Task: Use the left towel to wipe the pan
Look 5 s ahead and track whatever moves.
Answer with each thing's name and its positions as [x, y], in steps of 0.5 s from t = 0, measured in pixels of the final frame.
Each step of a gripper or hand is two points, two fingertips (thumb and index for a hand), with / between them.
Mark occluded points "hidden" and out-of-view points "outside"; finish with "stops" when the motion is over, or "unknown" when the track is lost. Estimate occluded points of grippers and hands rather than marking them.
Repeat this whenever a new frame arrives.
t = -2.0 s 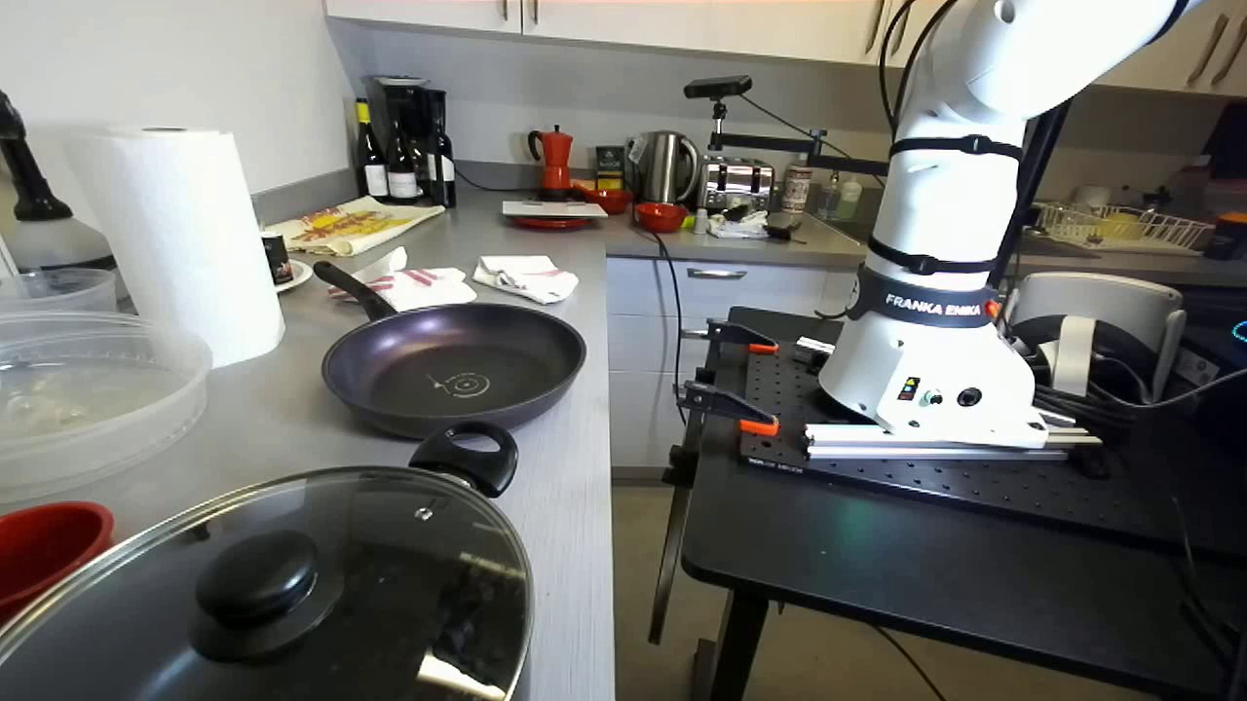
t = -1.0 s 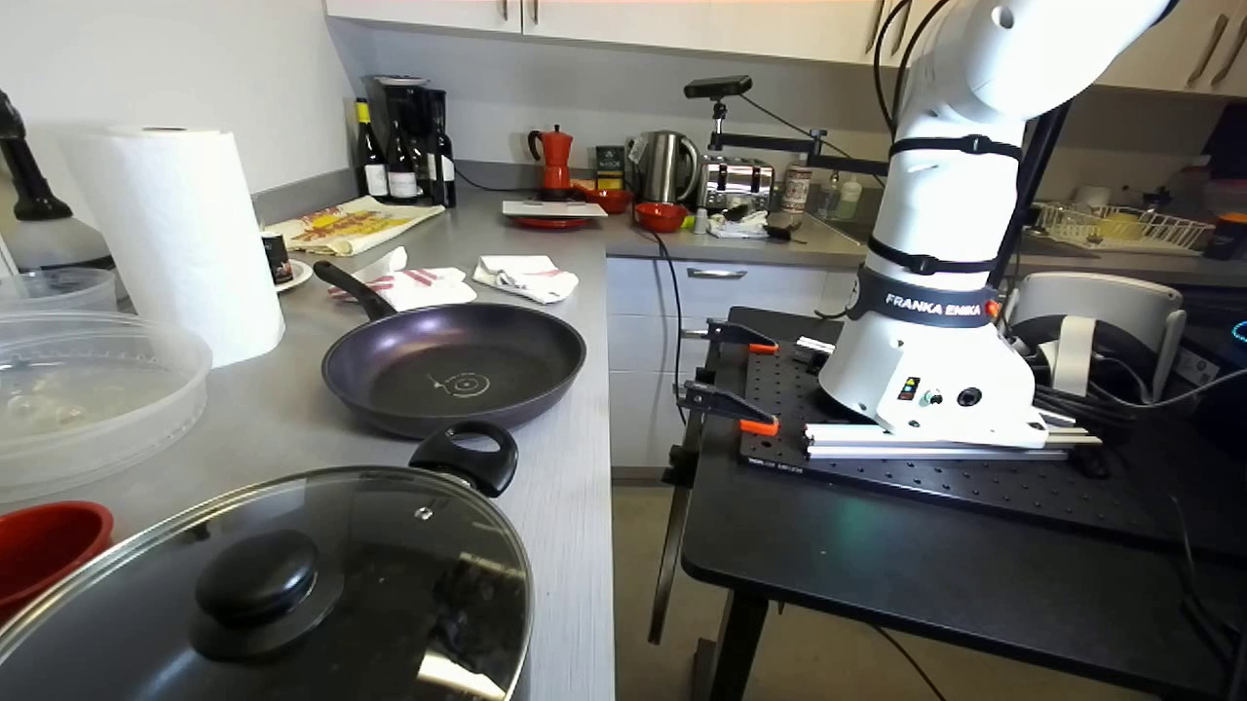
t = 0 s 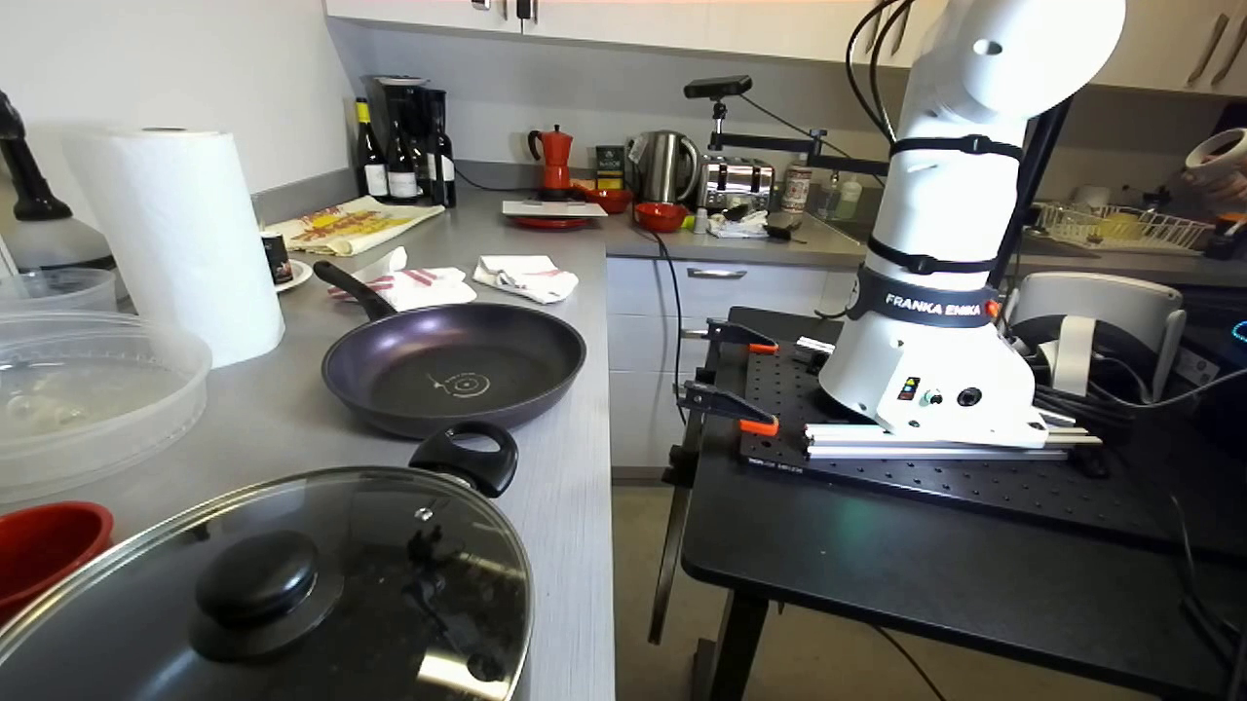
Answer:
operator's hand: [1208, 167]/[1191, 179] [1181, 221]/[1165, 235] [1178, 267]/[1164, 282] [1194, 286]/[1183, 300] outside outside outside outside outside outside outside
gripper: [522, 18]/[482, 12] [493, 47]/[459, 46] [459, 94]/[429, 95] [430, 141]/[401, 145] [420, 188]/[392, 194] [425, 224]/[399, 233] [426, 248]/[402, 260] [424, 256]/[400, 270] [418, 264]/[394, 277] [426, 278]/[402, 291] [423, 288]/[408, 297]

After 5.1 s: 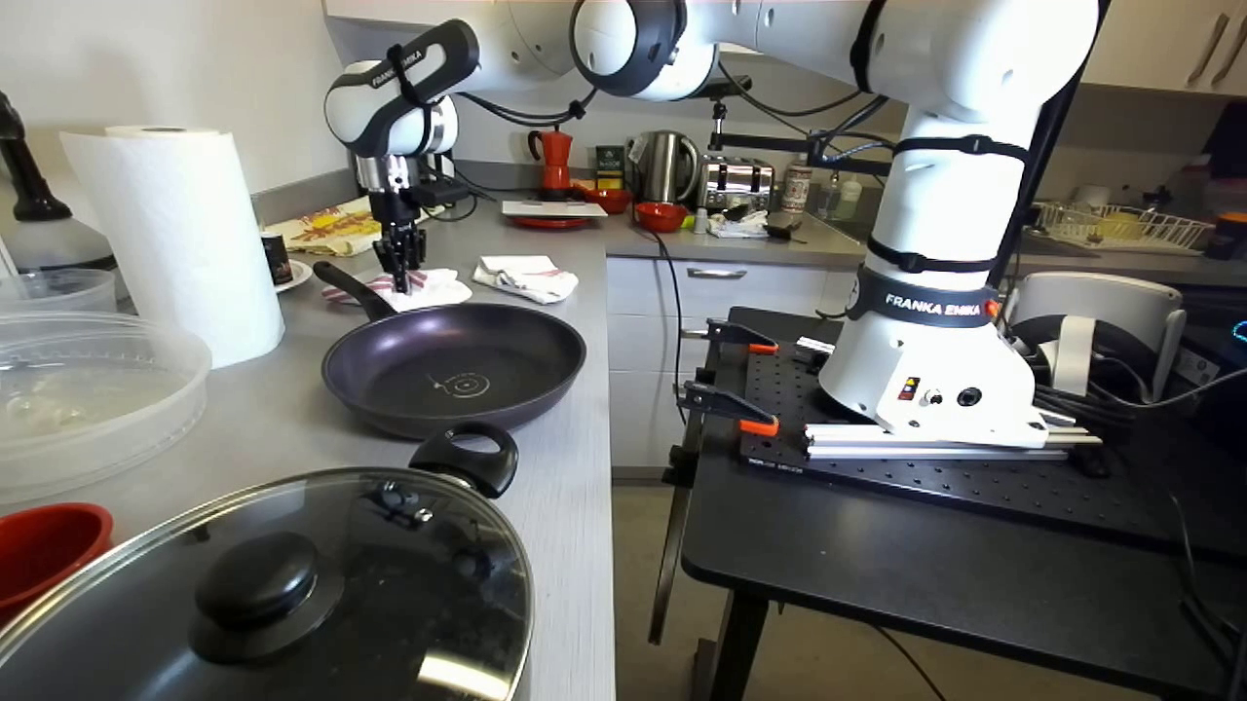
white towel with red stripes: [407, 288] [402, 271] [396, 254] [381, 221] [360, 177] [344, 143] [351, 147] [359, 158] [372, 197] [386, 236] [399, 276]
operator's hand: outside outside [1224, 292]/[1208, 310] outside outside outside outside [1161, 130]/[1138, 152] outside outside outside
gripper: [419, 287]/[408, 294] [411, 281]/[407, 283] [407, 258]/[404, 259] [386, 198]/[382, 199] [362, 140]/[358, 140] [344, 127]/[340, 128] [348, 141]/[344, 142] [358, 135]/[355, 137] [362, 177]/[359, 179] [383, 224]/[381, 227] [415, 258]/[415, 262]

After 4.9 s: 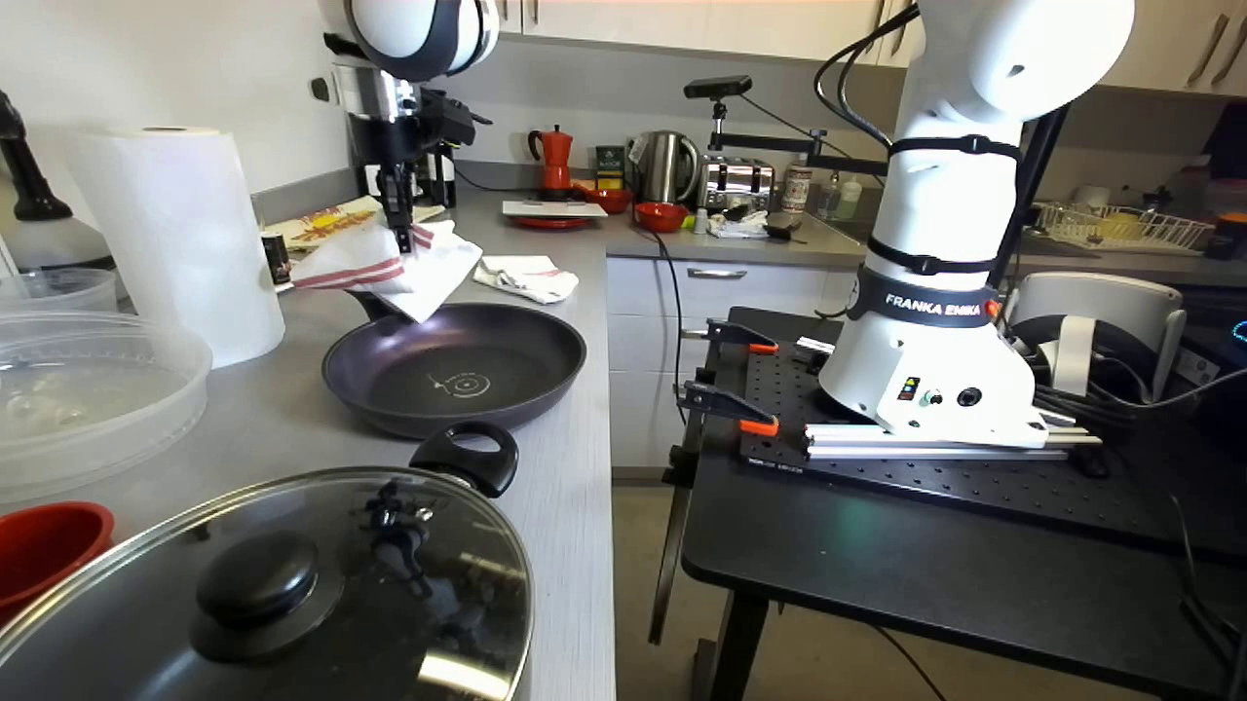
white towel with red stripes: [396, 265] [407, 296] [428, 335] [425, 357] [423, 362] [425, 366] [423, 374] [436, 383] [457, 386] [486, 381] [502, 369]
gripper: [407, 251]/[406, 254] [433, 283]/[435, 287] [448, 319]/[451, 323] [447, 348]/[450, 351] [443, 357]/[446, 361] [445, 361]/[448, 365] [442, 374]/[446, 378] [453, 393]/[458, 397] [478, 400]/[484, 405] [511, 392]/[516, 397] [527, 378]/[532, 382]

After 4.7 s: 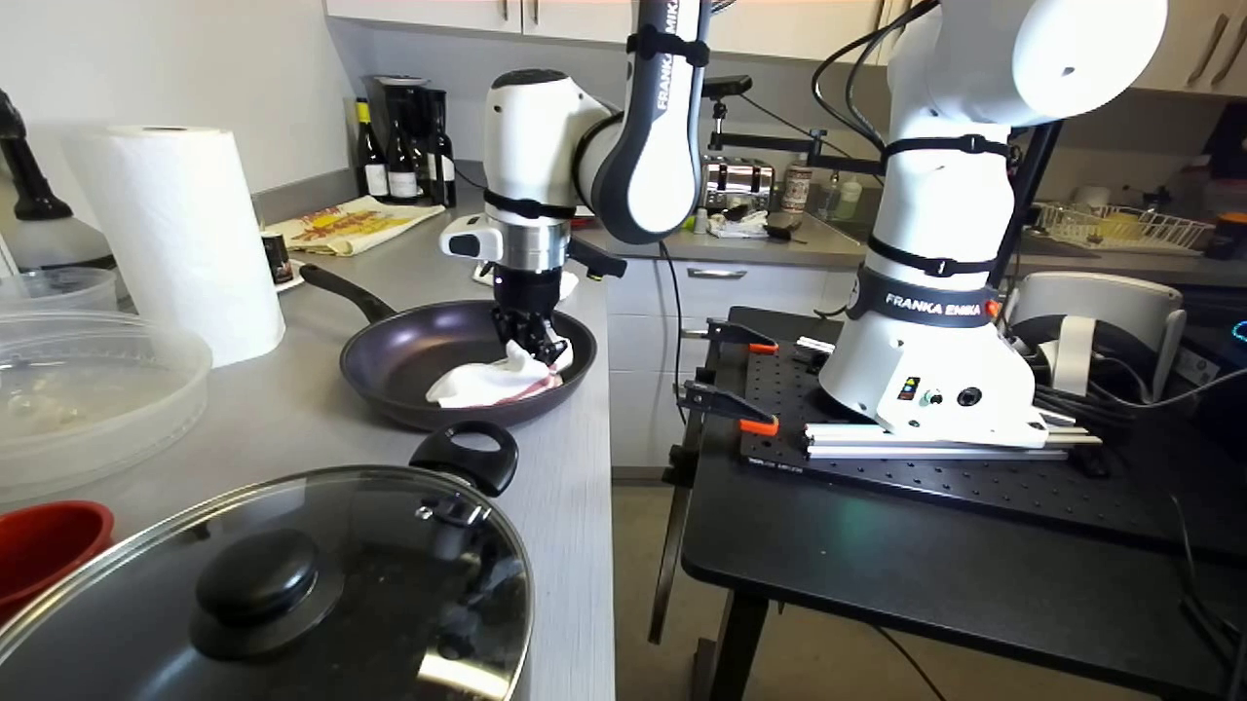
white towel with red stripes: [497, 378] [504, 365] [496, 353] [487, 340] [479, 327] [454, 318] [416, 315] [389, 318] [375, 329] [367, 344] [390, 366]
dark frying pan: [462, 358] [464, 351] [455, 344] [448, 339] [447, 337] [445, 337] [437, 336] [423, 335] [422, 336] [425, 339] [438, 354]
paper towel roll: [185, 247] [185, 247] [176, 249] [169, 249] stops
operator's hand: outside outside outside [1196, 164]/[1171, 185] [1160, 173]/[1138, 191] [1136, 193]/[1114, 210] [1133, 214]/[1110, 231] [1171, 194]/[1143, 211] [1210, 167]/[1177, 187] outside outside
gripper: [520, 387]/[526, 391] [527, 373]/[531, 377] [515, 357]/[519, 362] [509, 349]/[509, 353] [500, 335]/[499, 339] [474, 323]/[473, 326] [436, 322]/[435, 326] [411, 322]/[410, 326] [387, 341]/[387, 346] [381, 378]/[384, 383] [408, 406]/[412, 411]

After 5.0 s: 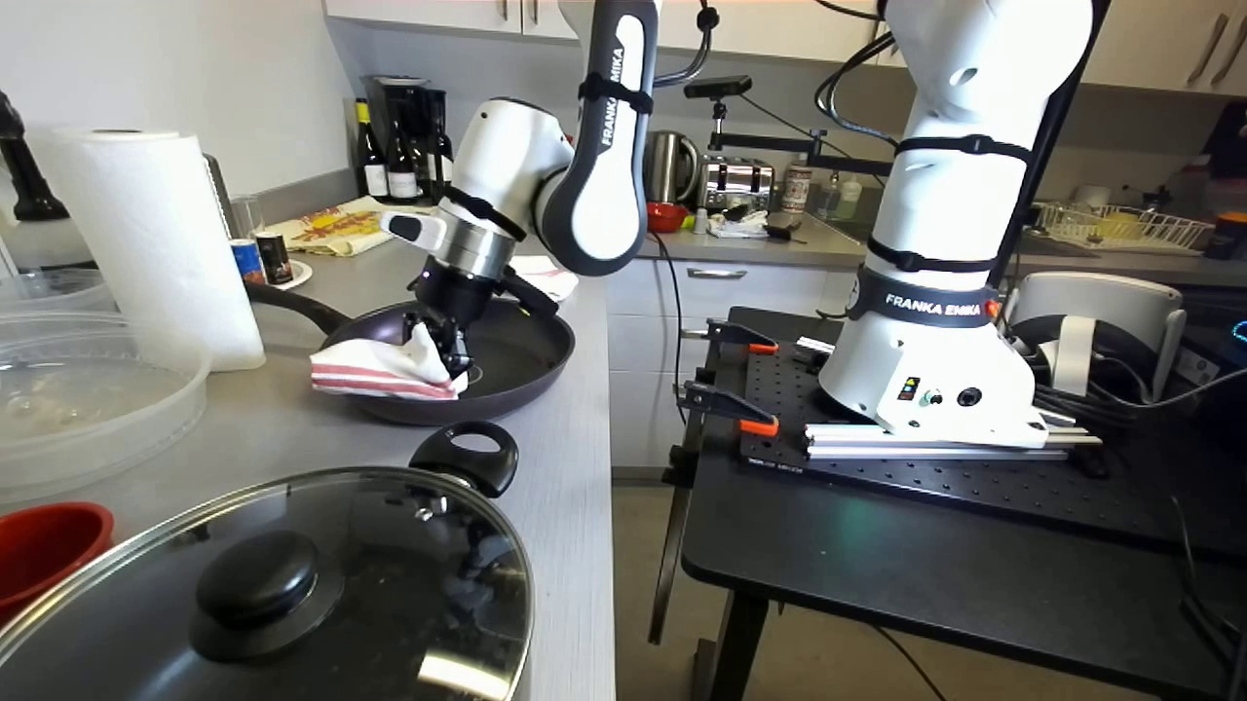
white towel with red stripes: [390, 366] [408, 368] [432, 342] [440, 332] [416, 357] [415, 377] [432, 376] [469, 358] [479, 343] [479, 297] [493, 269]
operator's hand: outside [1214, 148]/[1185, 169] [1210, 154]/[1180, 175] [1208, 158]/[1177, 179] outside outside [1228, 119]/[1204, 142] [1207, 112]/[1184, 134] [1187, 99]/[1160, 119] [1174, 83]/[1148, 101] [1146, 93]/[1124, 111]
gripper: [408, 406]/[412, 411] [428, 400]/[433, 405] [455, 350]/[456, 354] [468, 332]/[469, 337] [438, 358]/[440, 362] [435, 389]/[439, 393] [449, 387]/[453, 392] [492, 361]/[495, 365] [503, 344]/[505, 348] [493, 291]/[494, 295] [508, 263]/[508, 266]

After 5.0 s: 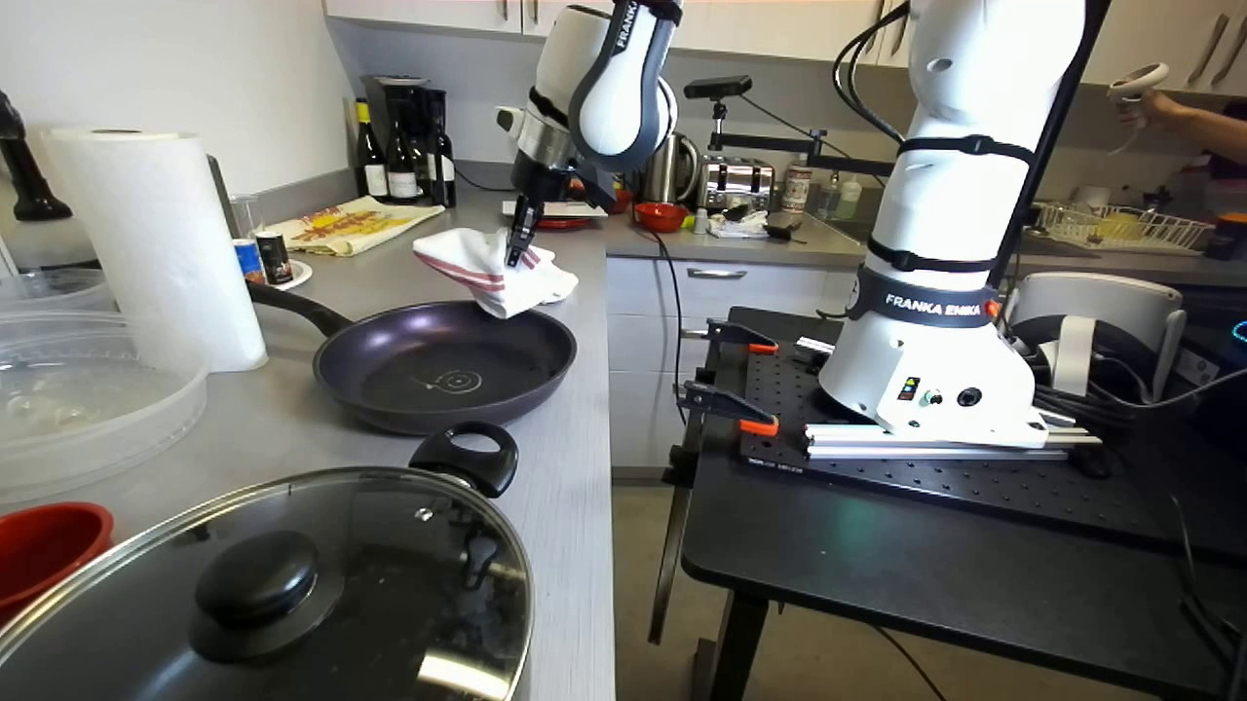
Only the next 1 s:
white towel with red stripes: [493, 269] [520, 263] [524, 271]
operator's hand: [1146, 93]/[1124, 111] [1132, 112]/[1112, 128] [1124, 130]/[1105, 148]
gripper: [508, 263]/[508, 266] [534, 258]/[532, 261] [536, 269]/[534, 271]

